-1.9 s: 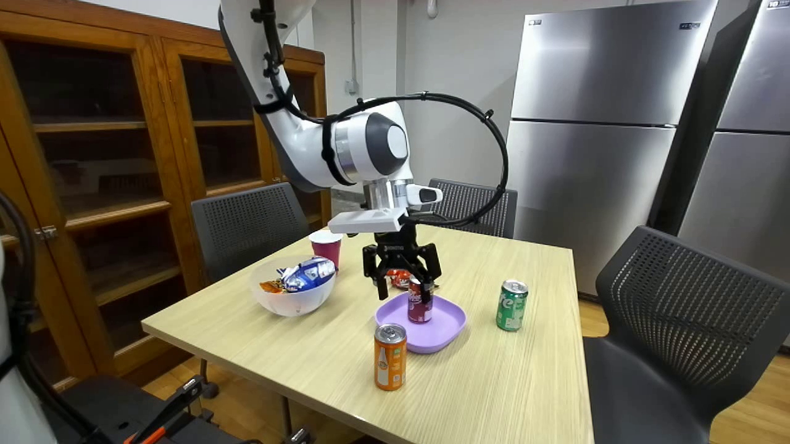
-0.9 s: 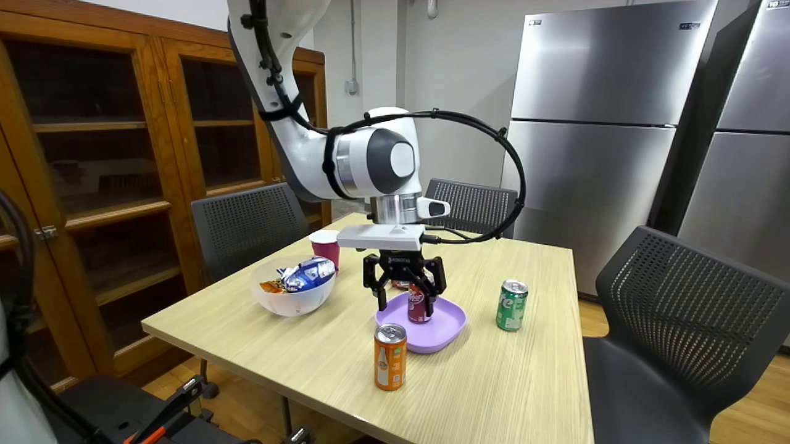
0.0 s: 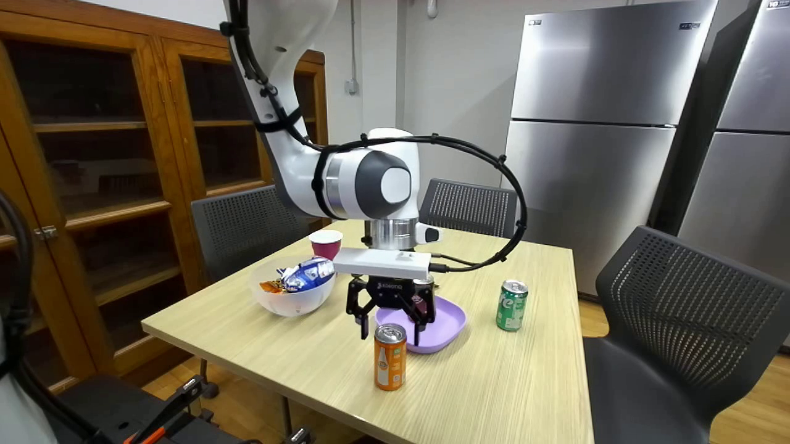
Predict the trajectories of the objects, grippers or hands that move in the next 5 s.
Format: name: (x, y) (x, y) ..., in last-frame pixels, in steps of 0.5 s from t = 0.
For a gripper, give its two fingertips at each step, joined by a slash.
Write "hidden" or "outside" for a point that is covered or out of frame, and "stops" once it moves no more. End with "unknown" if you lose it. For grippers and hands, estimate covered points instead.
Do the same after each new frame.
orange soda can: (390, 356) (390, 355) (395, 342) (395, 323) (395, 305) (395, 288) (398, 294) (399, 303) stops
gripper: (414, 343)/(366, 339) (406, 350)/(373, 346) (410, 334)/(378, 331) (411, 310)/(379, 308) (408, 286)/(379, 285) (408, 282)/(381, 280) (410, 288)/(384, 286) (410, 298)/(384, 296) (416, 297)/(382, 295) (427, 278)/(387, 277) (456, 265)/(414, 263)

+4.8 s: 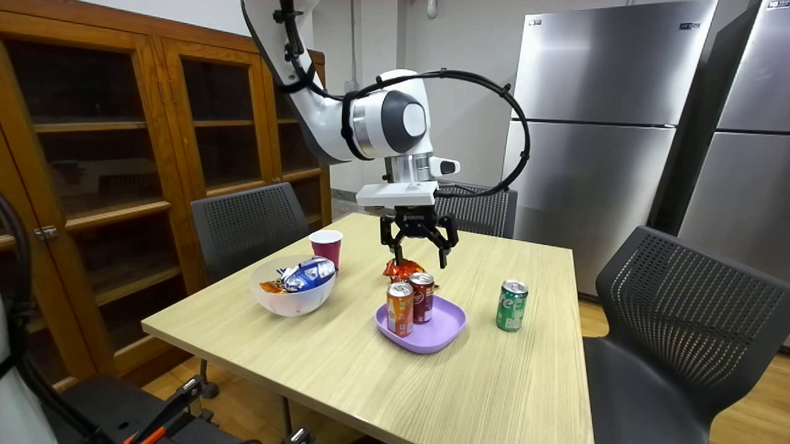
gripper: (442, 267)/(401, 265) (475, 271)/(431, 267) (482, 276)/(437, 271) (477, 287)/(435, 275) (494, 292)/(454, 279) (507, 292)/(470, 278) (512, 294)/(478, 279) (512, 296)/(477, 281) (511, 306)/(479, 290) (517, 304)/(487, 289) (525, 301)/(495, 287)

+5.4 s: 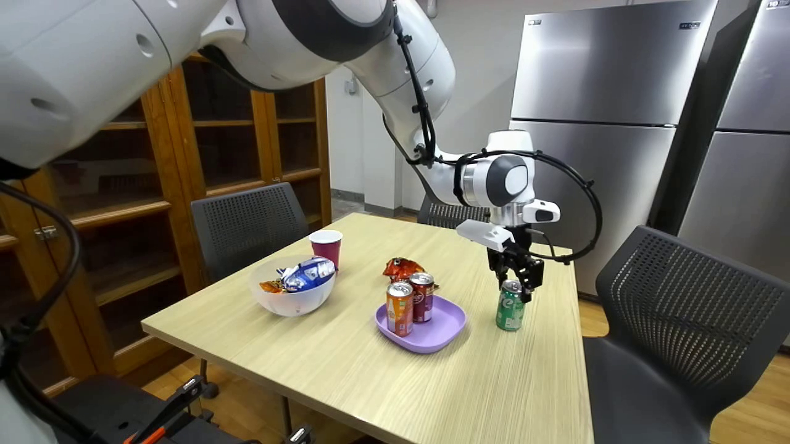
green soda can: (511, 306) (517, 305) (521, 299) (511, 291) (492, 293) (470, 297) (449, 301) (442, 309) stops
gripper: (527, 303)/(503, 292) (532, 302)/(511, 292) (536, 297)/(516, 288) (527, 290)/(509, 280) (502, 285)/(486, 275) (478, 291)/(466, 280) (458, 298)/(450, 287) (448, 305)/(442, 293) (447, 307)/(441, 296) (449, 301)/(440, 284) (460, 278)/(449, 262)

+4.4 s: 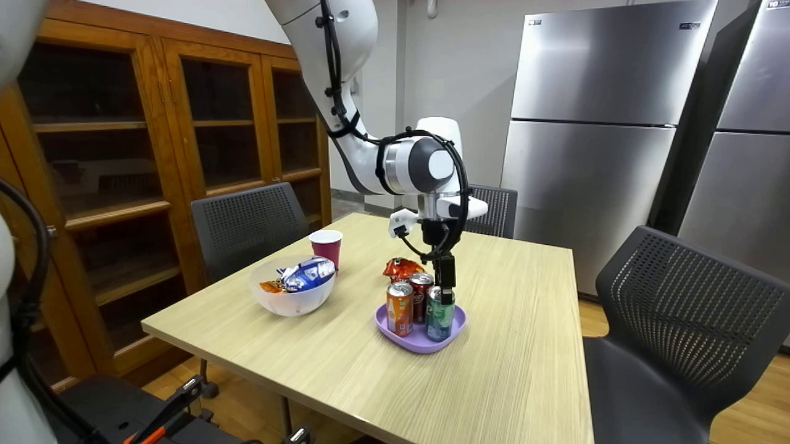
gripper: (448, 305)/(439, 289) (458, 282)/(448, 266) (465, 263)/(451, 249) (461, 247)/(441, 235) (449, 246)/(426, 236) (442, 249)/(417, 240) (434, 251)/(411, 242) (421, 257)/(405, 246) (419, 264)/(406, 253) (418, 267)/(406, 256) (415, 267)/(409, 261)

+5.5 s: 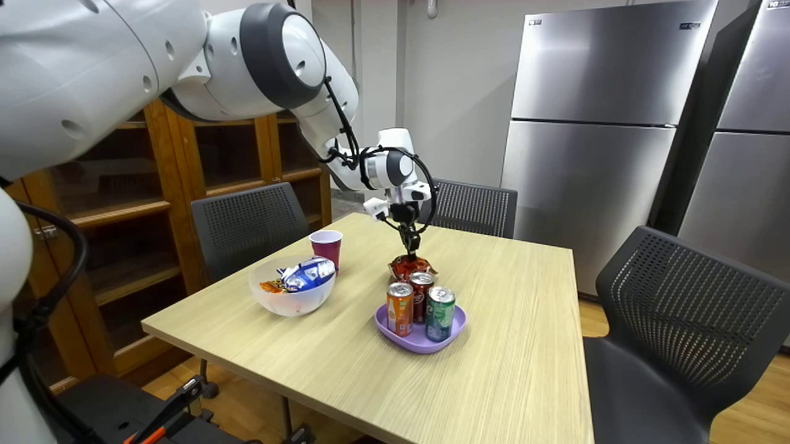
red snack bag: (412, 269) (418, 253) (418, 239) (406, 232) (380, 228) (355, 228) (332, 231) (312, 234) (296, 239) (280, 256) (283, 265)
gripper: (413, 261)/(413, 261) (420, 245)/(420, 245) (421, 230)/(421, 230) (410, 223)/(410, 223) (383, 216)/(383, 216) (352, 213)/(352, 213) (328, 218)/(328, 218) (309, 222)/(308, 222) (290, 227)/(290, 228) (274, 245)/(274, 245) (278, 254)/(278, 255)

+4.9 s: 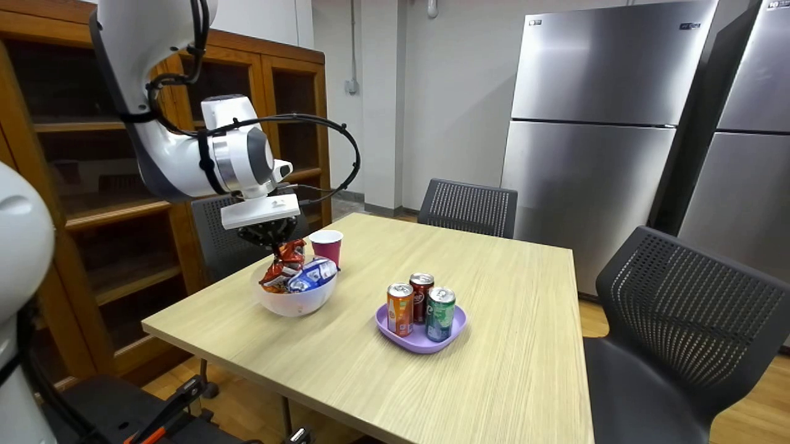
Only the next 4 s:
gripper: (277, 253)/(277, 253) (279, 255)/(279, 255) (287, 251)/(275, 253) (299, 237)/(267, 245) (303, 227)/(266, 236) (314, 218)/(278, 225) (335, 212)/(300, 215) (342, 211)/(306, 214) (342, 211)/(306, 214)

